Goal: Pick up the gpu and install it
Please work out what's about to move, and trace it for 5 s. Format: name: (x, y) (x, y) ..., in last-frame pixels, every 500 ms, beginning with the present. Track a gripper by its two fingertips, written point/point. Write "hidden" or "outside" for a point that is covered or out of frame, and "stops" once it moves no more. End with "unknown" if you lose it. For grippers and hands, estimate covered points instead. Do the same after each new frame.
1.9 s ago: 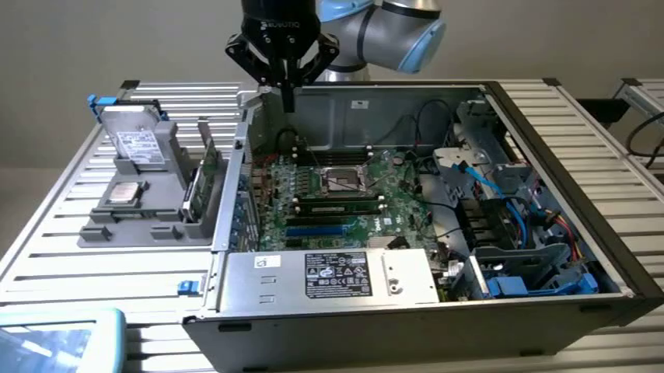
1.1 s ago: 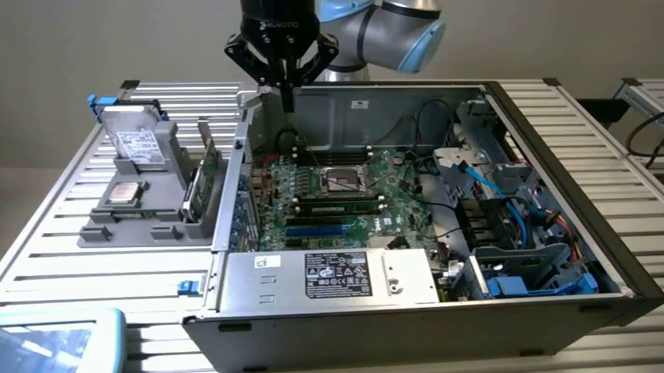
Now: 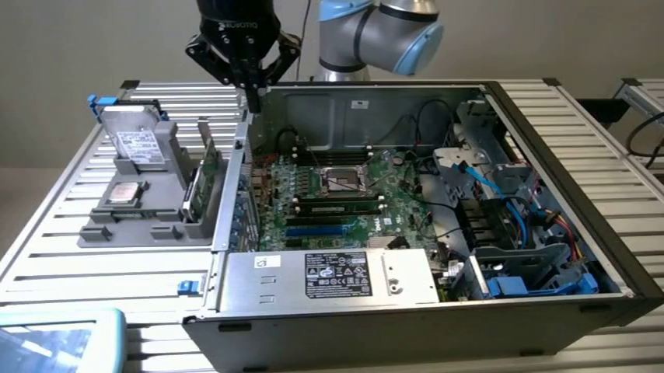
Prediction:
gripper: (254, 108)/(253, 108) (236, 109)/(236, 109) (219, 110)/(219, 110) (202, 111)/(201, 111) (192, 114)/(192, 114) (185, 116)/(184, 116) (177, 117)/(177, 117) (174, 116)/(174, 116) stops

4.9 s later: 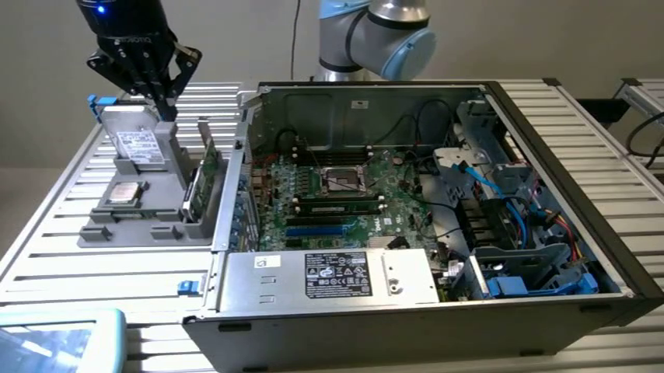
gripper: (170, 116)/(170, 116) (173, 117)/(167, 117) (179, 117)/(160, 117) (180, 121)/(156, 121) (181, 126)/(157, 126) (183, 131)/(160, 131) (185, 135)/(162, 136) (186, 140)/(164, 140) (191, 145)/(163, 145) (193, 149)/(165, 150) (194, 152)/(167, 153)

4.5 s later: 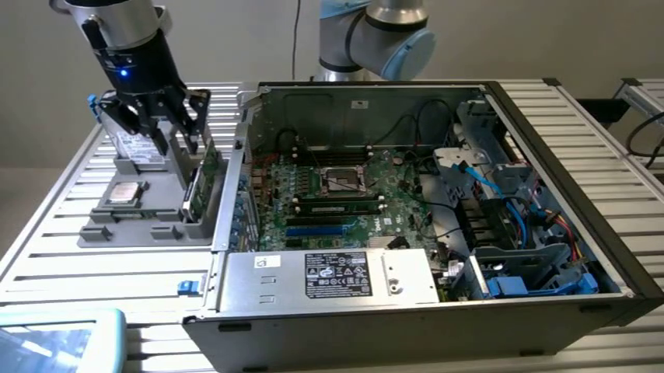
gripper: (193, 149)/(165, 150) (194, 152)/(167, 153) (196, 156)/(169, 156) (197, 159)/(171, 159) (198, 163)/(172, 164) (200, 167)/(174, 167) (203, 171)/(178, 172) (206, 175)/(180, 176) (207, 178)/(181, 179) stops

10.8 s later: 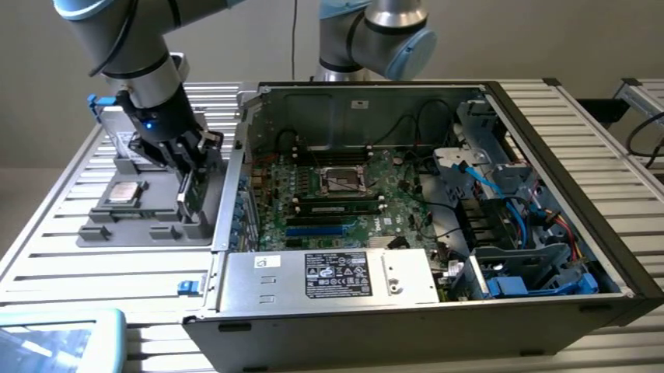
green graphics card: (196, 176) (193, 168) (188, 159) (183, 148) (179, 136) (176, 124) (176, 111) (184, 97) (189, 88) (198, 83) (212, 82)
gripper: (200, 177)/(190, 177) (197, 168)/(186, 168) (192, 158)/(181, 158) (187, 147)/(176, 147) (183, 135)/(171, 135) (179, 123)/(167, 123) (180, 110)/(167, 110) (187, 97)/(174, 96) (194, 84)/(181, 84) (200, 76)/(186, 76) (216, 75)/(201, 75)

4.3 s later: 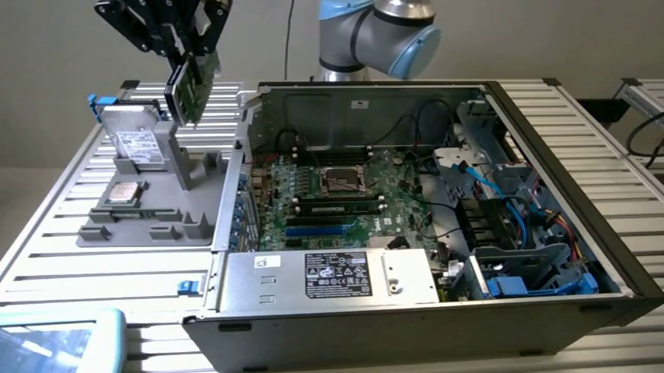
green graphics card: (193, 83) (207, 82) (221, 81) (236, 81) (253, 81) (270, 83) (287, 87) (304, 92) (322, 94) (341, 96) (350, 96)
gripper: (198, 78)/(184, 78) (208, 75)/(194, 75) (226, 75)/(212, 75) (242, 75)/(228, 75) (260, 76)/(246, 75) (278, 76)/(264, 76) (296, 79)/(282, 78) (310, 84)/(296, 83) (326, 88)/(312, 87) (343, 91)/(329, 90) (353, 91)/(339, 90)

